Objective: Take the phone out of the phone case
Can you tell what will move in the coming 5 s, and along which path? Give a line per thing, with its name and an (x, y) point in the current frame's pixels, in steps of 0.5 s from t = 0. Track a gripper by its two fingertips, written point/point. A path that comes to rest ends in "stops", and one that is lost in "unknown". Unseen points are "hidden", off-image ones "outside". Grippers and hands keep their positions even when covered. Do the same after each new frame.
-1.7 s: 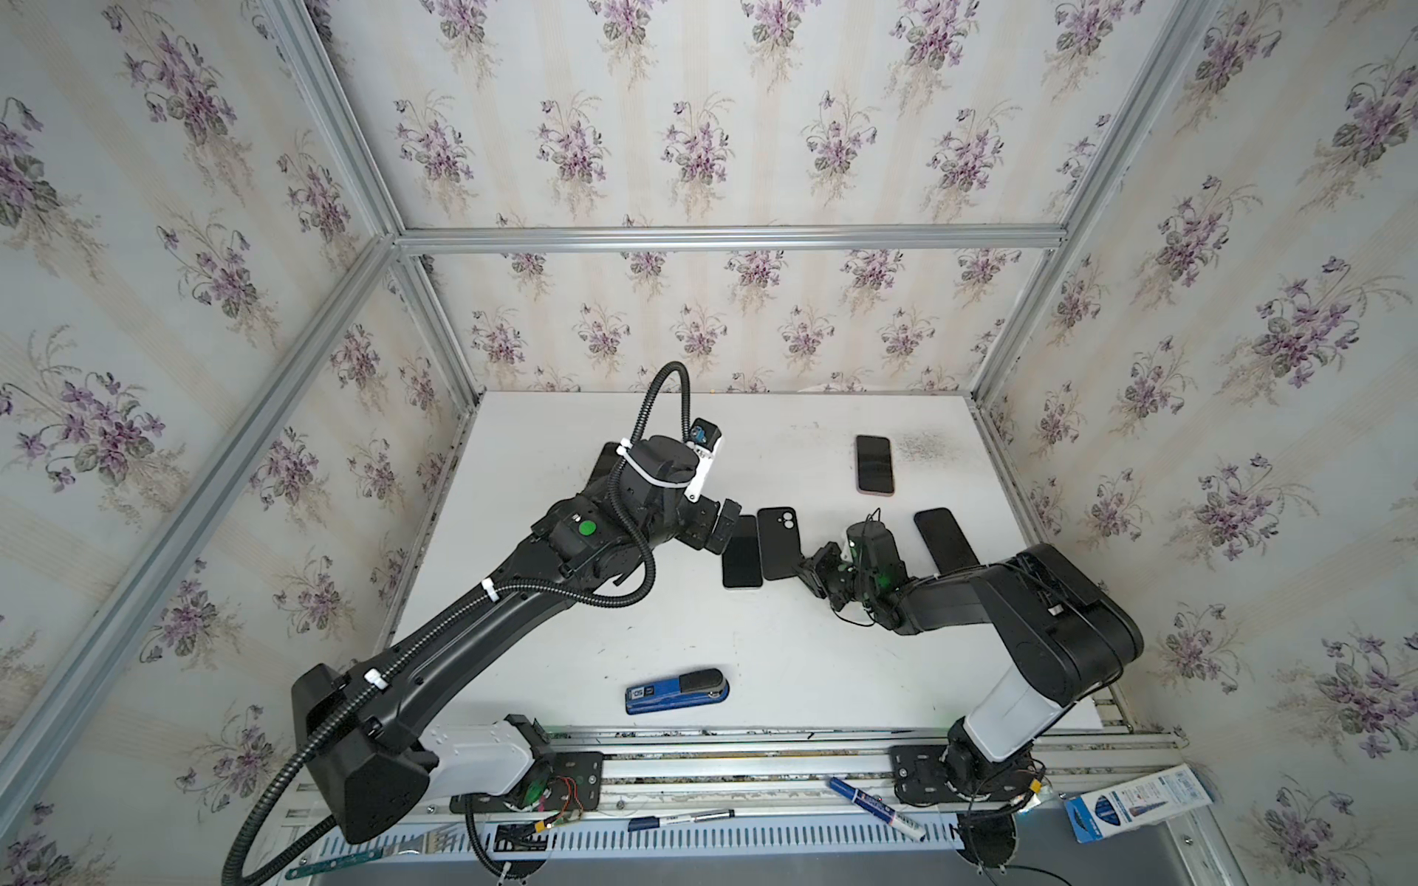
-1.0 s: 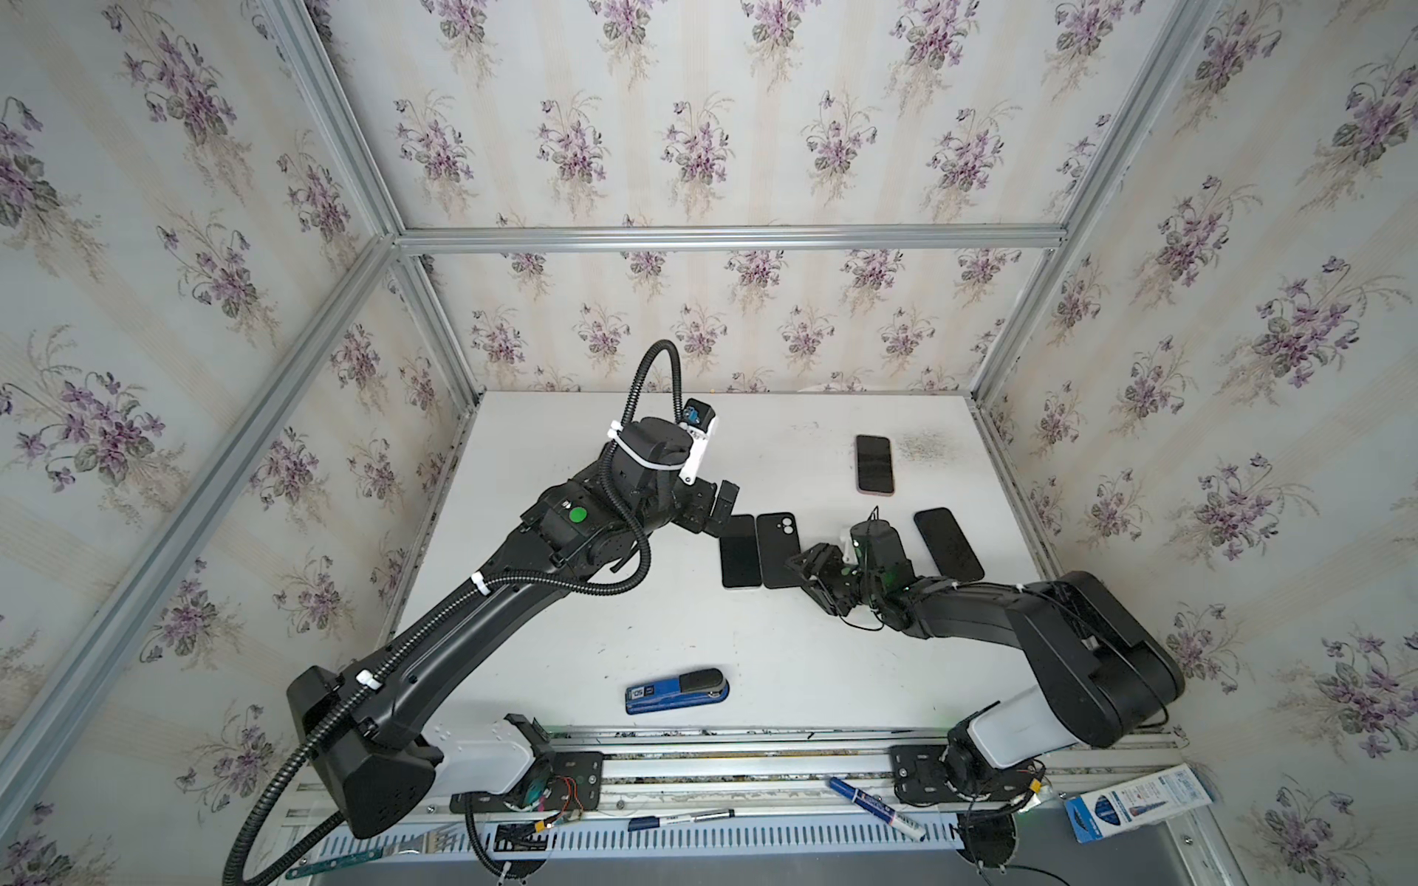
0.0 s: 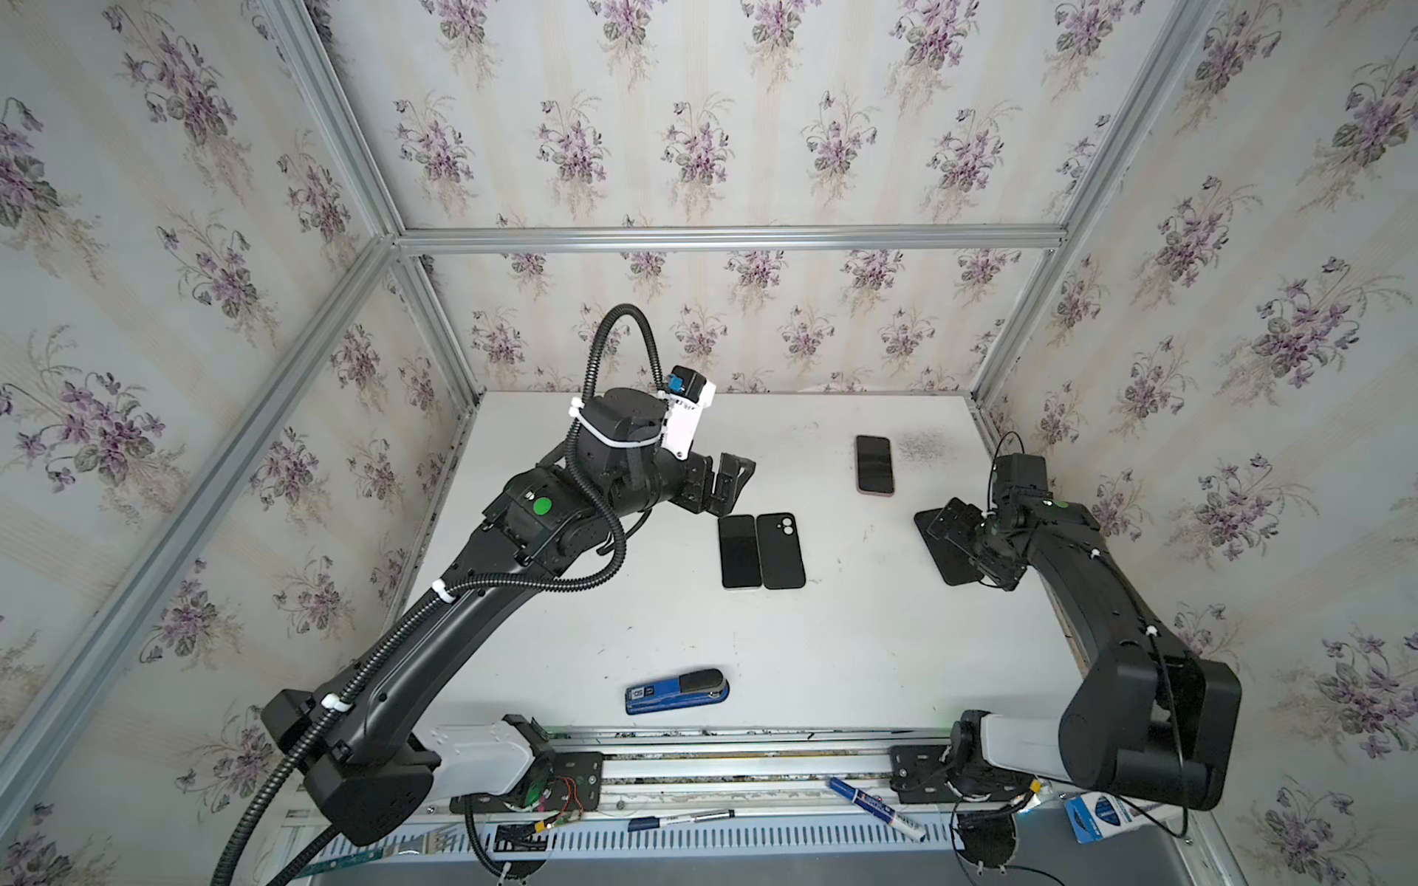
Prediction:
robot's left gripper: (694, 443)/(752, 466) (670, 465)/(729, 486) (666, 467)/(725, 485) (667, 467)/(726, 485) (666, 474)/(724, 491) (665, 477)/(723, 495) (663, 481)/(720, 499) (666, 483)/(723, 501) (666, 484)/(723, 502) (670, 481)/(727, 499) (683, 475)/(739, 492)
robot's right gripper: (938, 531)/(987, 569) (941, 526)/(988, 555) (931, 522)/(973, 550) (934, 529)/(979, 556) (938, 534)/(984, 557) (922, 528)/(962, 552) (921, 536)/(960, 563) (916, 553)/(962, 575) (915, 562)/(962, 576) stops

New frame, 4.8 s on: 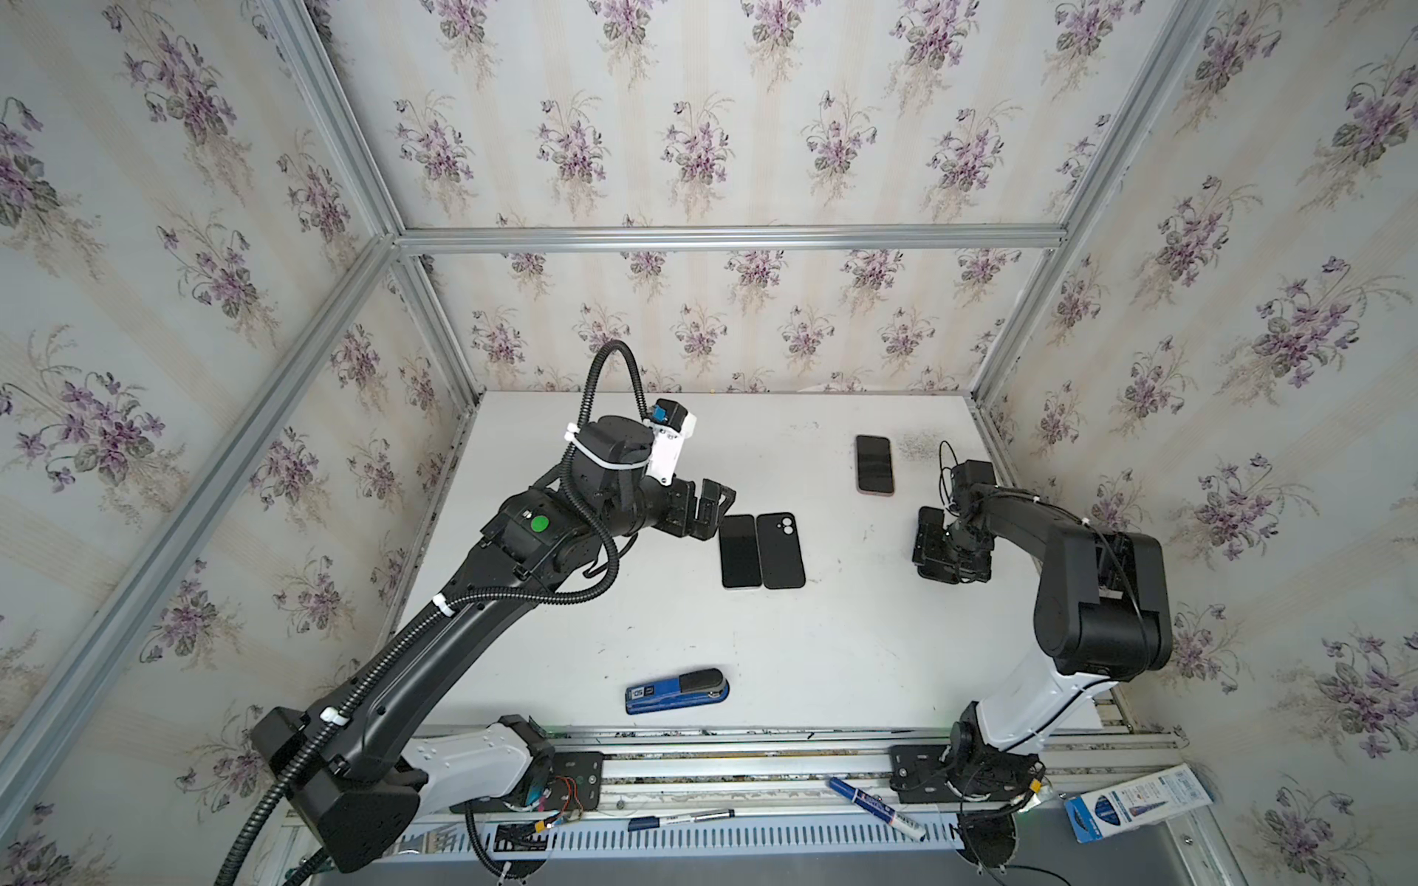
black phone in a case: (939, 545) (918, 550) (897, 555) (884, 558) (888, 566) (889, 563) (889, 563) (890, 563) (890, 559) (869, 530) (825, 508)
robot's left gripper: (676, 478)/(732, 495) (695, 471)/(749, 485) (733, 471)/(782, 477) (747, 478)/(794, 481) (747, 481)/(794, 484) (746, 484)/(792, 486) (744, 486)/(790, 487) (740, 487)/(786, 489) (742, 485)/(787, 486) (751, 475)/(795, 475) (761, 464)/(803, 453)
robot's right gripper: (917, 565)/(959, 577) (910, 574)/(952, 590) (883, 571)/(920, 586) (867, 573)/(904, 588) (868, 586)/(909, 599) (866, 577)/(913, 592) (865, 574)/(916, 589) (872, 577)/(912, 588) (871, 573)/(911, 586) (850, 546)/(886, 559) (804, 520)/(838, 526)

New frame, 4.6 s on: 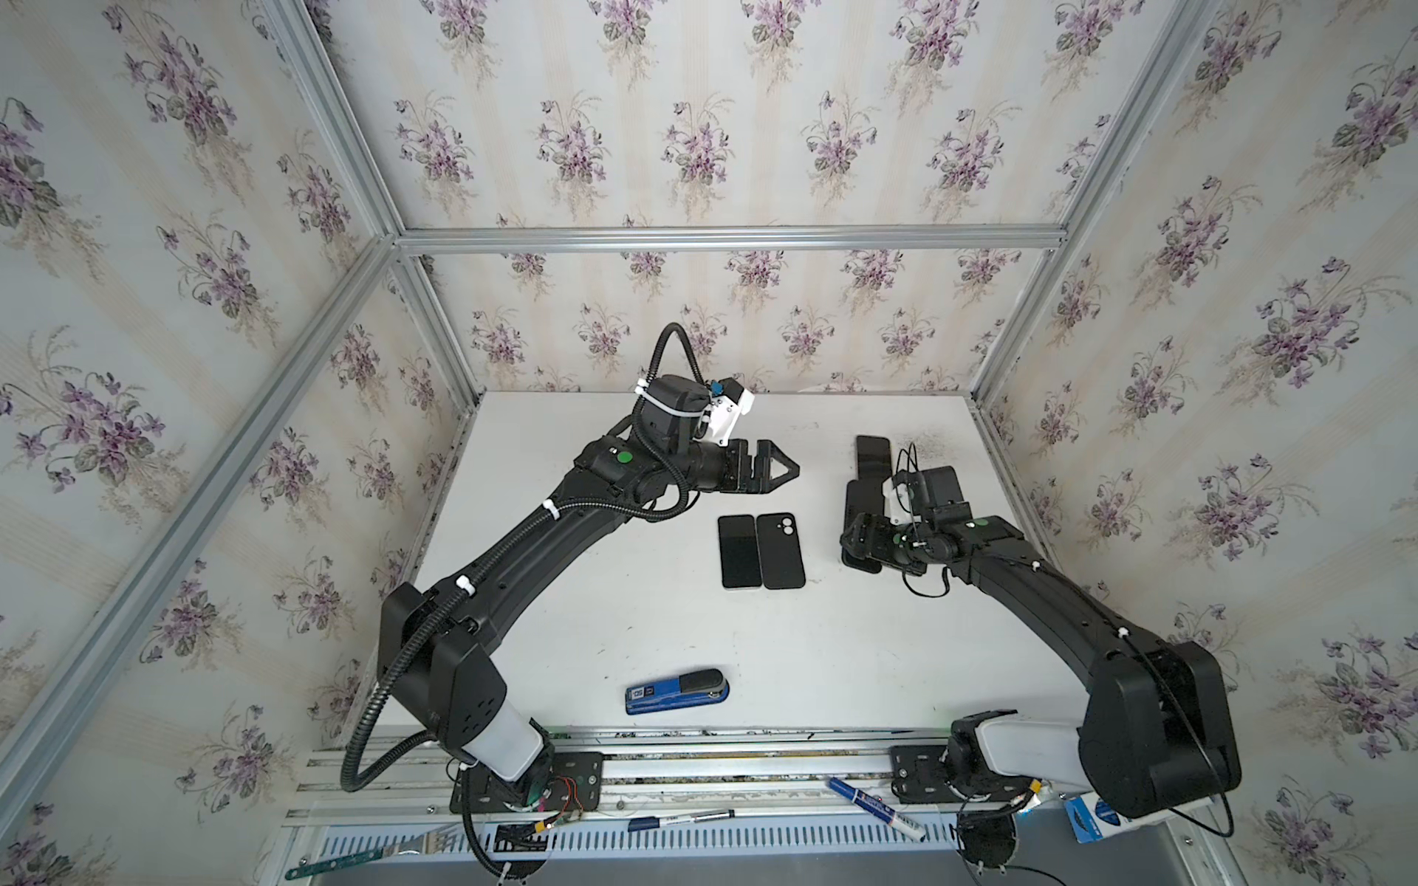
black phone in a case: (864, 525) (819, 506) (792, 501) (787, 499) (780, 496) (738, 402) (713, 347) (706, 335) (696, 334) stops
robot's left gripper: (754, 473)/(798, 472) (760, 466)/(801, 453) (756, 469)/(788, 456) (767, 473)/(782, 466) (769, 468)/(772, 467) (705, 370)/(708, 367) (685, 326)/(688, 323) (673, 314)/(675, 311) (659, 315)/(661, 312) stops
robot's right gripper: (843, 540)/(878, 552) (800, 520)/(834, 525) (775, 521)/(808, 523) (771, 518)/(803, 521) (767, 518)/(799, 520) (772, 454)/(809, 459) (756, 408)/(775, 432) (719, 392)/(718, 411) (722, 397)/(717, 412) (707, 382)/(703, 390) (707, 387)/(706, 388)

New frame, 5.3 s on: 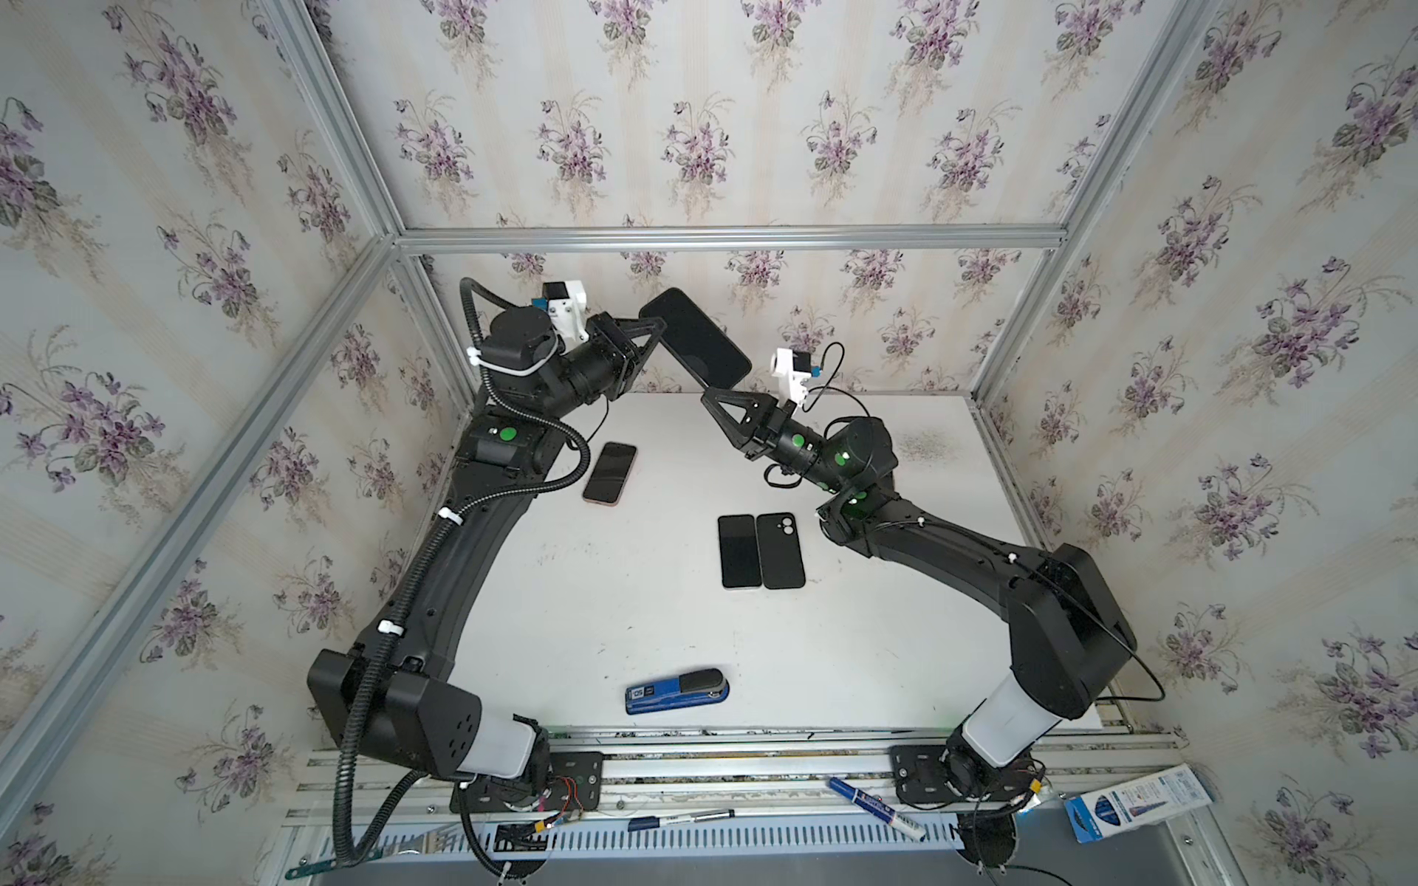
black phone in a case: (696, 339) (707, 341) (708, 359) (712, 378) (719, 391) (722, 392) (727, 394) (733, 390) (737, 397) (746, 404) (748, 396)
robot's left gripper: (661, 326)/(663, 322) (673, 323)/(674, 318) (677, 291)/(679, 289) (689, 348)/(691, 351) (700, 358)/(702, 361) (702, 358)/(703, 361) (706, 359)/(708, 362) (714, 354)/(716, 357) (725, 360)/(725, 363) (740, 362)/(741, 364) (741, 362)/(742, 364)
robot's right gripper: (704, 397)/(702, 399) (716, 438)/(719, 437) (780, 437)/(797, 433) (776, 431)/(780, 422) (758, 435)/(758, 425) (755, 442)/(752, 426) (748, 451)/(745, 442) (749, 453)/(748, 449) (747, 463)/(745, 457) (749, 466)/(748, 459) (767, 468)/(772, 444)

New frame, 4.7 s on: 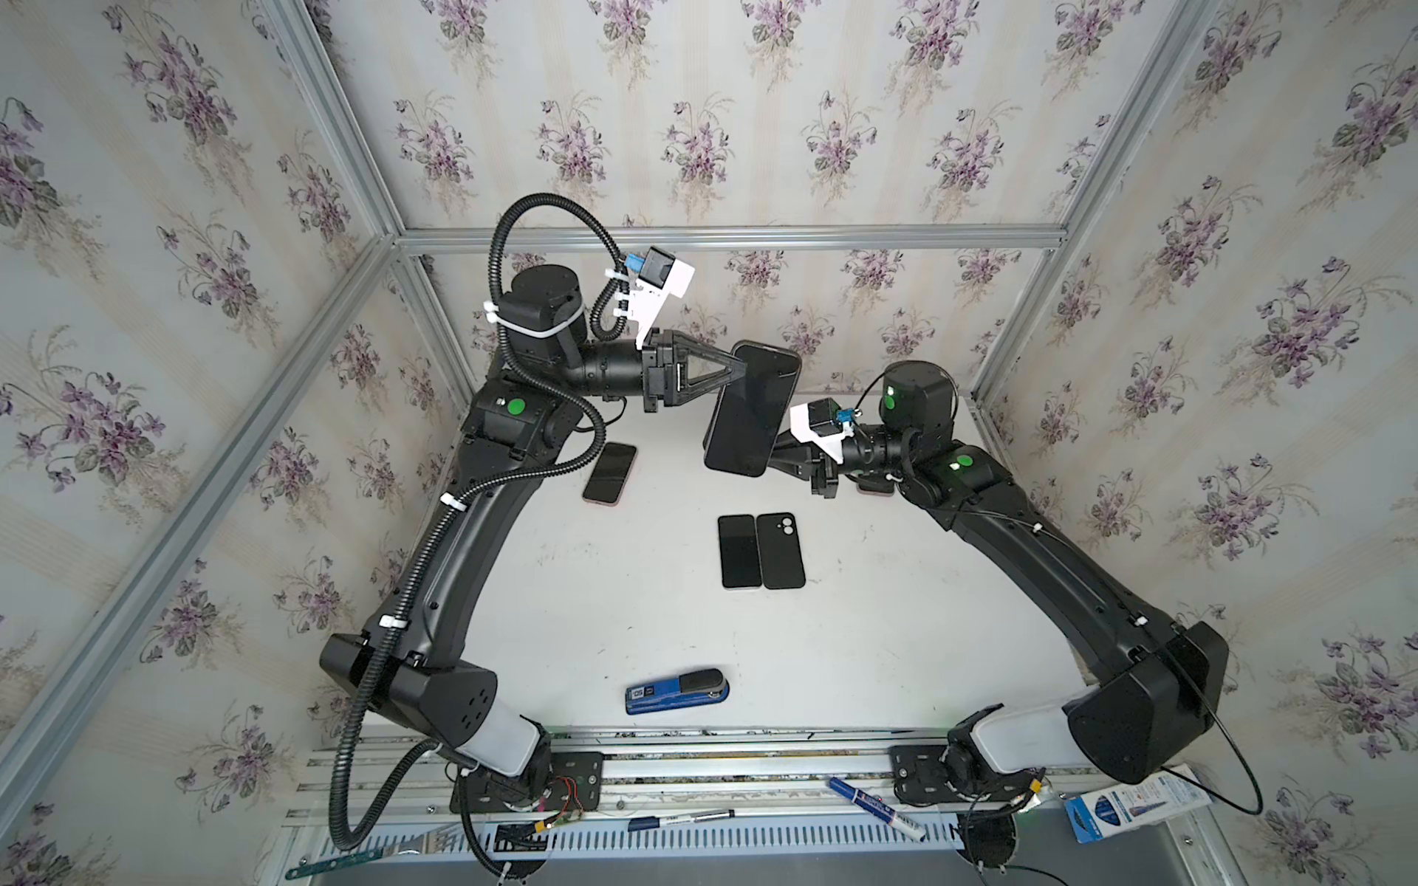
black phone in a case: (751, 408) (747, 388) (744, 383) (749, 379) (753, 375) (756, 374) (757, 374) (759, 373) (765, 380) (768, 396) (793, 451)
robot's left gripper: (744, 365)/(745, 367) (733, 344)/(735, 345) (721, 348)/(723, 345) (724, 345)/(726, 341) (727, 343)/(729, 340) (729, 345)/(731, 342) (729, 350)/(730, 347) (732, 349)/(734, 346) (736, 345)/(738, 343) (742, 366)/(743, 364) (766, 417)/(768, 415)
robot's right gripper: (751, 457)/(751, 450) (779, 459)/(792, 431) (780, 435)/(783, 433) (772, 443)/(774, 445) (771, 438)/(772, 441) (772, 435)/(772, 439) (778, 434)/(776, 439) (783, 428)/(780, 435) (778, 421)/(775, 430) (785, 414)/(780, 423) (801, 482)/(800, 486)

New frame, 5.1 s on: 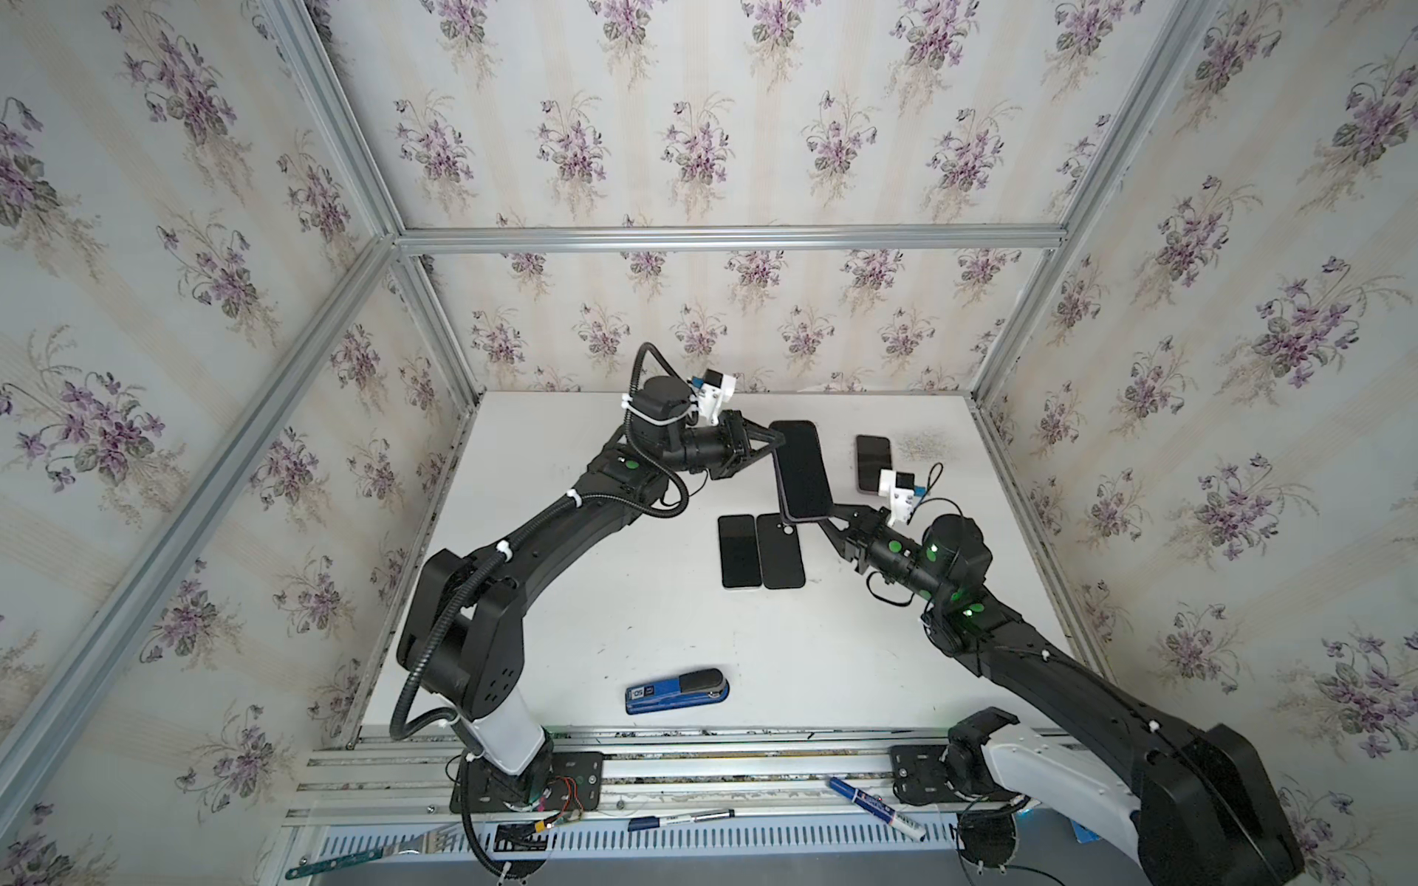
black phone in a case: (802, 472) (835, 528) (842, 557) (842, 578) (844, 573) (842, 569) stops
robot's left gripper: (780, 441)/(782, 438) (817, 499)/(819, 497) (813, 519)/(820, 514) (812, 504)/(841, 488) (806, 544)/(844, 567) (825, 566)/(854, 604) (827, 558)/(855, 595) (832, 562)/(852, 588) (834, 557)/(853, 582) (840, 561)/(852, 578) (827, 543)/(838, 560)
robot's right gripper: (811, 508)/(811, 510) (844, 564)/(844, 566) (854, 588)/(856, 591) (858, 599)/(859, 602) (858, 592)/(859, 596) (855, 587)/(856, 590) stops

